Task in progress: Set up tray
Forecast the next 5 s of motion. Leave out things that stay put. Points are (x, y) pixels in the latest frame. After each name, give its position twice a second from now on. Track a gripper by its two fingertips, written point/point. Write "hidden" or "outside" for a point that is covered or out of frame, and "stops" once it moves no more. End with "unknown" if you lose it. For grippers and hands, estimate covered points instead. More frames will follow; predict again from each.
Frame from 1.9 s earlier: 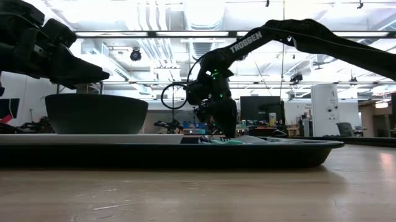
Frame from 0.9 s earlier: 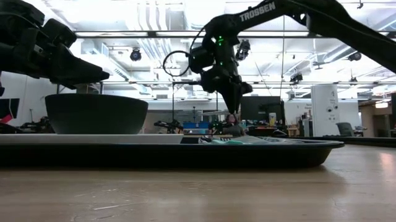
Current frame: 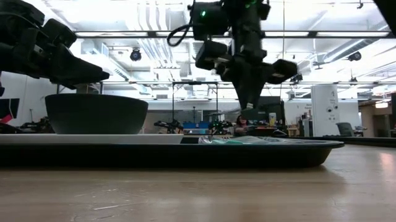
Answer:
plastic-wrapped utensil packet: (249, 114) (252, 117) (258, 128) (261, 134) (264, 140) stops
robot's right gripper: (248, 109)/(250, 109) (255, 116)/(259, 116) (266, 129)/(270, 129) (282, 139)/(286, 139) (280, 157)/(289, 157) (270, 144)/(291, 143) (258, 124)/(276, 125) (241, 126)/(252, 127) (235, 129)/(242, 130) (203, 117)/(207, 118) (190, 110)/(191, 111)

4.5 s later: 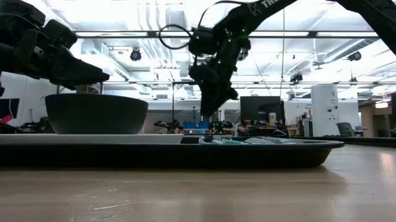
robot's right gripper: (203, 117)/(207, 118) (190, 110)/(191, 111) (183, 82)/(184, 84) (240, 61)/(239, 65) (266, 42)/(264, 45) (263, 30)/(261, 35) (285, 28)/(282, 32) (311, 28)/(307, 32) (317, 54)/(313, 56) (316, 61)/(311, 63) (316, 63)/(312, 64)

